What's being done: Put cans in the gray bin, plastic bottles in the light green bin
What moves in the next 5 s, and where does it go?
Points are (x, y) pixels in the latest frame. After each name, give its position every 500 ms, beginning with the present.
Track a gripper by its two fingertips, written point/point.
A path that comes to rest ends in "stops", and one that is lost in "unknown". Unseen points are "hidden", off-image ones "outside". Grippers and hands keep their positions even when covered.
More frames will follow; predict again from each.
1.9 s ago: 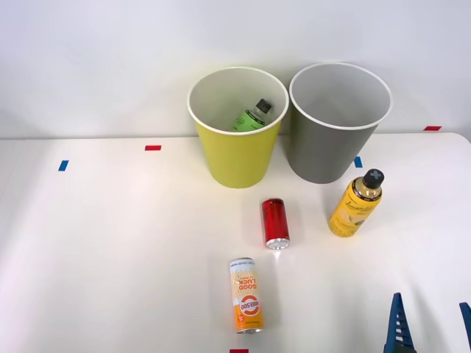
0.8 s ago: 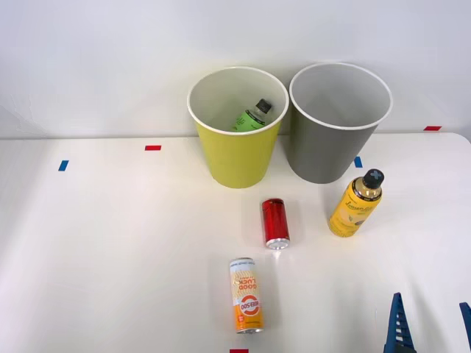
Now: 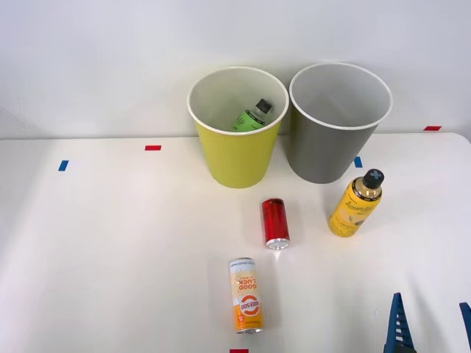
robot's right gripper: (401, 298)/(461, 306) (401, 298)/(461, 306) (401, 298)/(461, 306) (394, 306)/(452, 315) (388, 295)/(449, 296) (386, 275)/(448, 279) (372, 253)/(430, 251) (357, 230)/(410, 228) (342, 215)/(393, 212) (337, 198)/(386, 197) (337, 193)/(386, 192)

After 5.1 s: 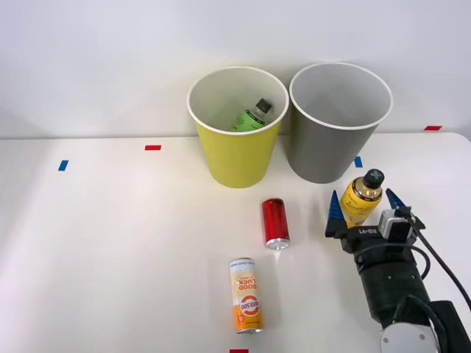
yellow-label plastic bottle: (355, 205) (360, 206) (360, 207) (368, 203) (370, 174) (371, 140) (365, 104) (310, 56) (263, 37) (238, 63) (237, 115)
robot's right gripper: (337, 193)/(386, 192) (349, 193)/(369, 193) (355, 193)/(363, 193) (362, 190)/(370, 190) (377, 173)/(385, 172) (383, 140)/(391, 139) (348, 84)/(356, 82) (293, 38)/(300, 36) (245, 19)/(252, 17) (217, 30)/(241, 23) (203, 36)/(250, 23)

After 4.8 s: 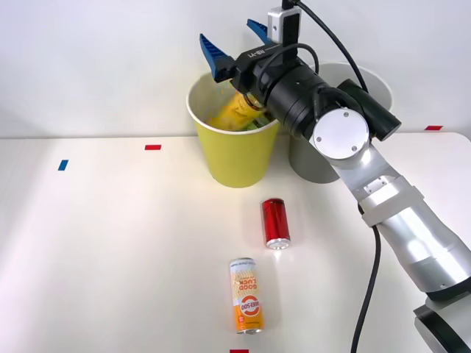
robot's right gripper: (204, 37)/(248, 23) (206, 21)/(254, 10) (259, 36)/(308, 31) (340, 74)/(389, 75) (410, 123)/(469, 128) (426, 161)/outside (418, 190)/outside (424, 204)/outside (426, 211)/outside (404, 211)/(468, 212) (374, 228)/(432, 220)

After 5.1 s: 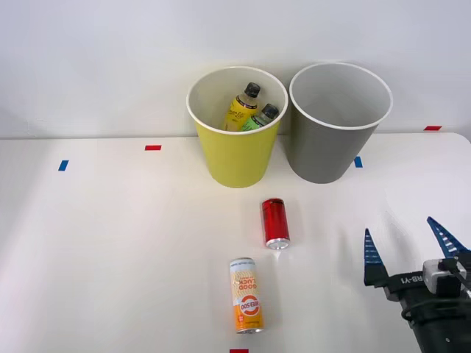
robot's right gripper: (371, 231)/(428, 221) (354, 254)/(408, 236) (352, 266)/(404, 254) (356, 285)/(405, 285) (357, 297)/(404, 303) (364, 295)/(417, 297) (364, 303)/(417, 305) stops

